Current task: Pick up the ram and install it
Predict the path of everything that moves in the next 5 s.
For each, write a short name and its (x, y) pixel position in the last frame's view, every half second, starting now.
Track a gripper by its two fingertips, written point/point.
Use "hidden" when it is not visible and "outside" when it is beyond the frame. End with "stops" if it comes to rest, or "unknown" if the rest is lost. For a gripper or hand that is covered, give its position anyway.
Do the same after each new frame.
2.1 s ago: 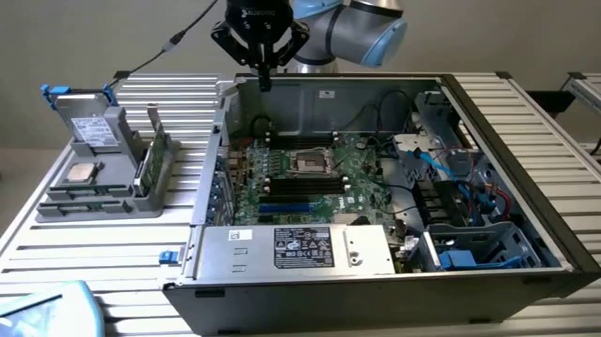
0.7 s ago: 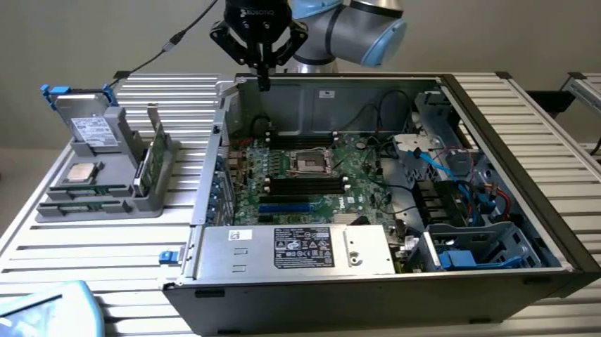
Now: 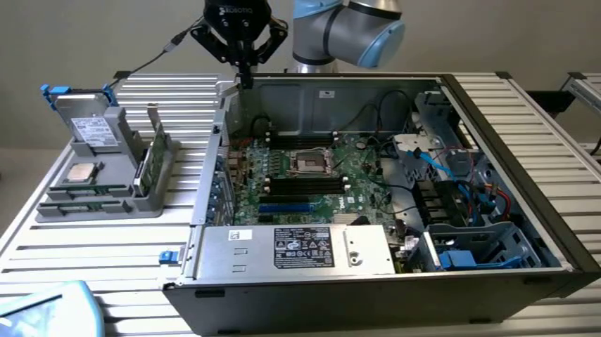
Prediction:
gripper: (246, 84)/(246, 84) (232, 82)/(232, 82) (217, 81)/(217, 81) (203, 80)/(203, 80) (188, 78)/(188, 78) (174, 77)/(174, 77) (159, 76)/(159, 76) (145, 76)/(145, 76) (130, 77)/(130, 77) (115, 78)/(115, 78) (100, 78)/(100, 78)

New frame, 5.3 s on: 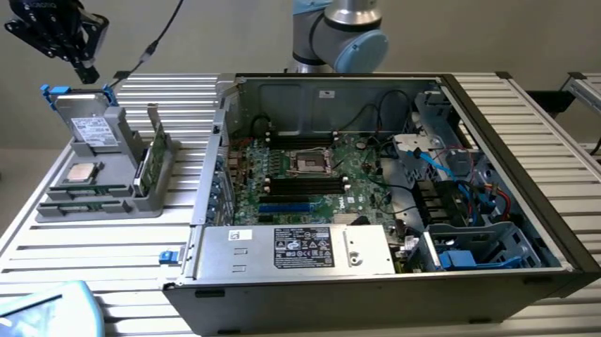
gripper: (92, 78)/(92, 78) (83, 79)/(83, 79) (76, 81)/(76, 81) (68, 84)/(68, 84) (57, 87)/(57, 87) (53, 90)/(52, 90) (52, 93)/(52, 93) stops

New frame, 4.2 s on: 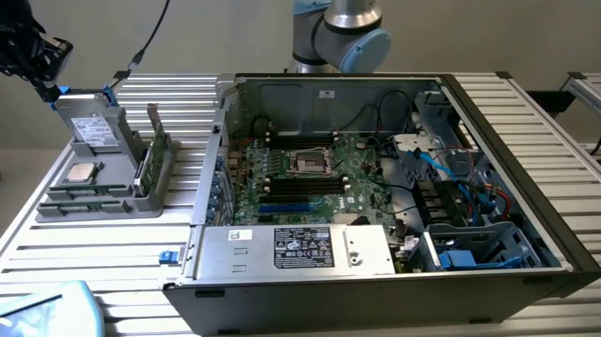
gripper: (52, 95)/(52, 95) (52, 95)/(52, 95) (52, 96)/(52, 95) (50, 97)/(50, 97) (50, 98)/(49, 98) (49, 100)/(49, 100) (49, 103)/(49, 103) (49, 106)/(49, 106) (49, 109)/(49, 109) (49, 112)/(49, 112) (50, 115)/(50, 115)

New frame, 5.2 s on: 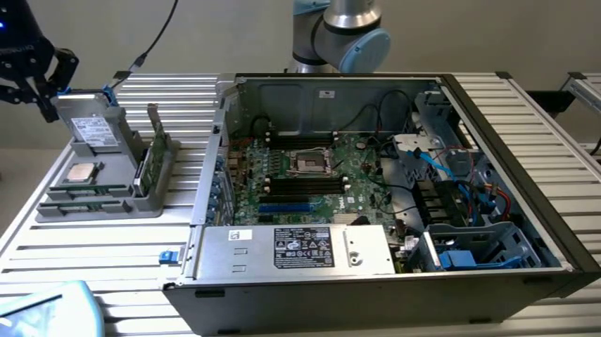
gripper: (50, 116)/(50, 116) (52, 118)/(52, 118) (54, 119)/(54, 119) (56, 121)/(56, 121) (58, 122)/(58, 122) (60, 123)/(60, 123) (62, 125)/(62, 125) (63, 126)/(63, 126) stops

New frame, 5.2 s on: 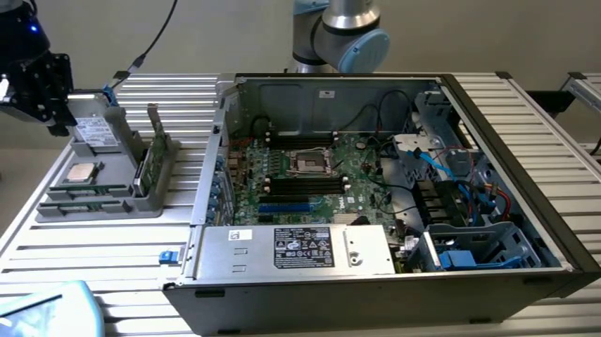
gripper: (67, 125)/(62, 131) (68, 127)/(61, 136) (67, 133)/(60, 142) (67, 139)/(60, 148) (66, 146)/(60, 155) (67, 152)/(60, 162) (66, 160)/(60, 169) (67, 167)/(61, 177) (68, 173)/(63, 183) (71, 177)/(66, 187) (73, 181)/(68, 191)

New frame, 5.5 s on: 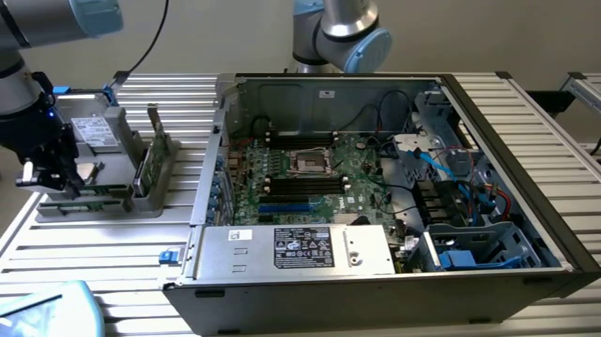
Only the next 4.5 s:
gripper: (75, 185)/(71, 195) (77, 189)/(74, 199) (79, 193)/(76, 203) (81, 198)/(78, 207) (85, 201)/(82, 211) (89, 203)/(86, 213) stops

